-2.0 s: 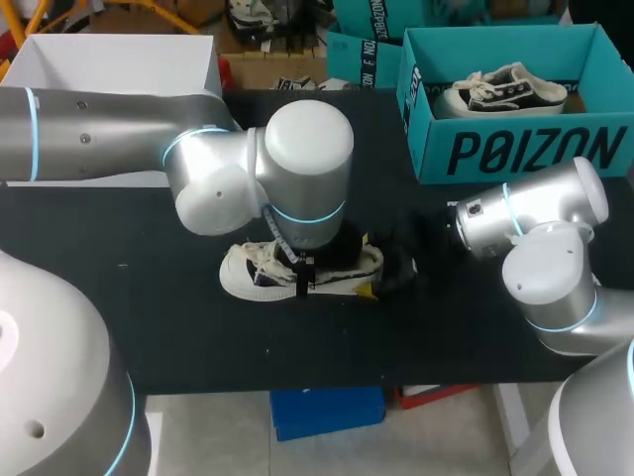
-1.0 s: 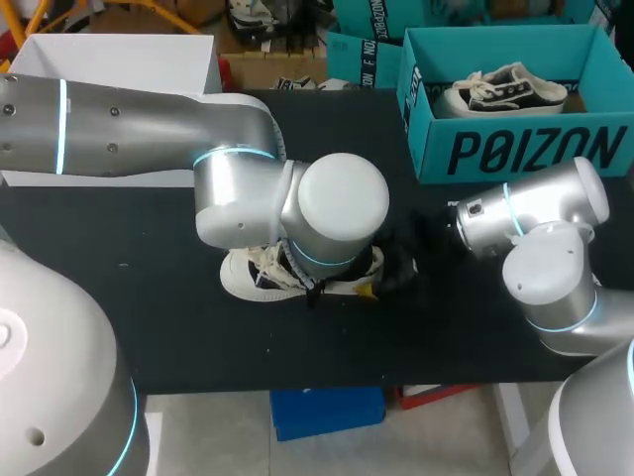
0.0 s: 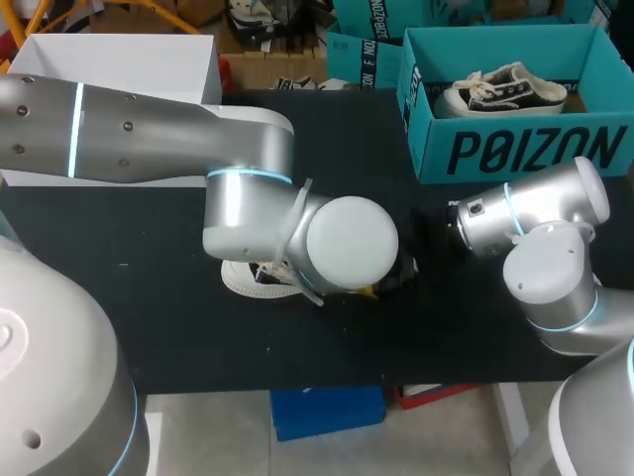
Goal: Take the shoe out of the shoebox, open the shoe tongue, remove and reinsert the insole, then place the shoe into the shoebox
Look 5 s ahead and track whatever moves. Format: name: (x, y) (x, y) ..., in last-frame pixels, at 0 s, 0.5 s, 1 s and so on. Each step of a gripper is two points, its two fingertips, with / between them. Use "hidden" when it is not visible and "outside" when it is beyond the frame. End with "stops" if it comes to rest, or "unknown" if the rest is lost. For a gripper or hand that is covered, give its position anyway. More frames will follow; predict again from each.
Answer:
robot's left gripper: (312, 264)/(312, 265) (312, 262)/(312, 262) (314, 259)/(314, 259) (320, 250)/(320, 250) (322, 242)/(322, 242) (324, 229)/(324, 229) (325, 222)/(325, 222) (329, 219)/(329, 219) (327, 241)/(327, 241) (327, 256)/(327, 256) (314, 270)/(314, 270)

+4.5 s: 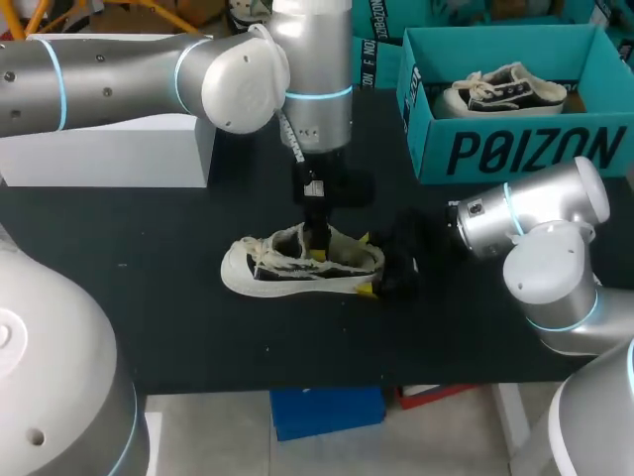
robot's left gripper: (327, 256)/(327, 256) (314, 270)/(314, 270) (312, 280)/(312, 280) (313, 283)/(313, 283) (313, 283)/(313, 283) (314, 281)/(314, 281) (316, 280)/(315, 284) (315, 281)/(315, 287) (311, 272)/(312, 288) (305, 271)/(306, 289) (304, 271)/(304, 289)

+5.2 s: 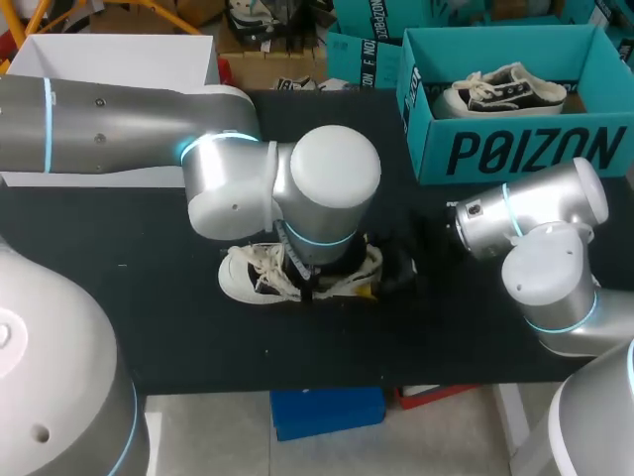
robot's left gripper: (304, 268)/(305, 287) (302, 255)/(304, 277) (305, 253)/(307, 275) (308, 271)/(308, 274) (306, 278)/(306, 281) (312, 284)/(312, 284) (317, 278)/(317, 278) (320, 271)/(320, 271) (318, 263)/(318, 263) (318, 263)/(317, 273) (337, 230)/(331, 270)

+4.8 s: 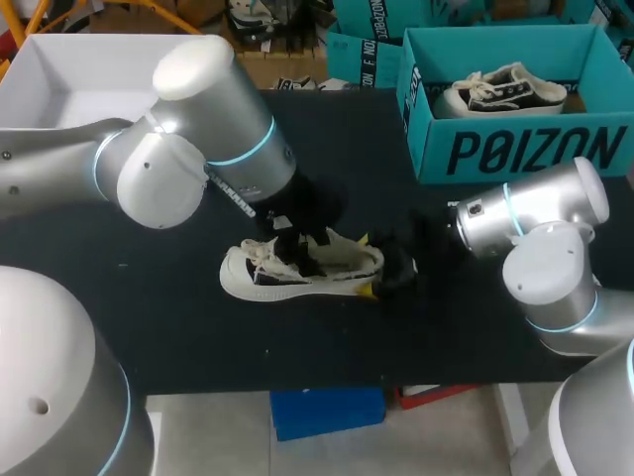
robot's left gripper: (330, 244)/(327, 272) (331, 229)/(326, 249) (331, 251)/(331, 251) (328, 255)/(328, 255) (318, 276)/(318, 276) (323, 283)/(323, 283) (316, 284)/(316, 284) (316, 287)/(316, 287) stops

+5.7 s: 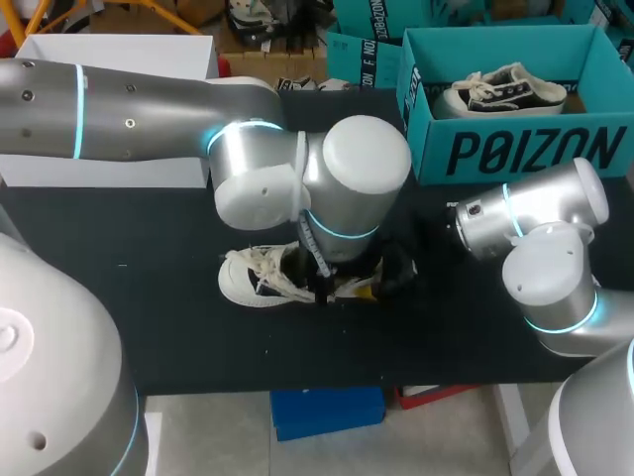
robot's left gripper: (312, 277)/(314, 292) (311, 276)/(312, 290) (308, 266)/(310, 280) (312, 268)/(313, 281) (316, 278)/(317, 280) (311, 283)/(311, 284) (313, 288)/(313, 289) (315, 288)/(315, 288) (319, 282)/(319, 282) (320, 276)/(320, 276) (319, 271)/(319, 271)

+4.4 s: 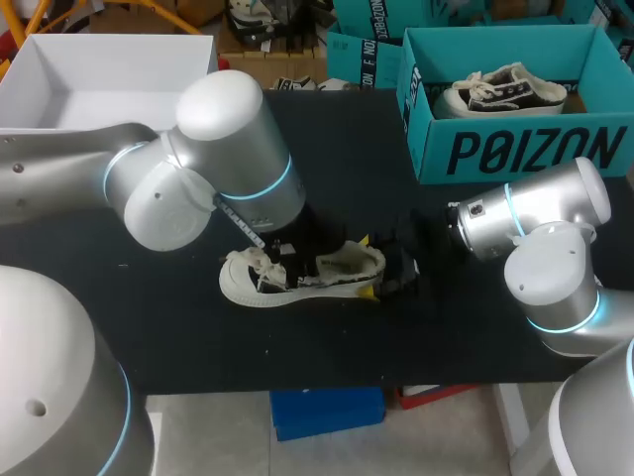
robot's left gripper: (320, 276)/(320, 277) (319, 273)/(319, 274) (316, 265)/(316, 265) (314, 261)/(314, 261) (319, 259)/(318, 274) (333, 246)/(334, 289) (364, 241)/(357, 283) (368, 256)/(360, 296) (356, 259)/(352, 291) (360, 256)/(356, 285) (366, 264)/(365, 270)

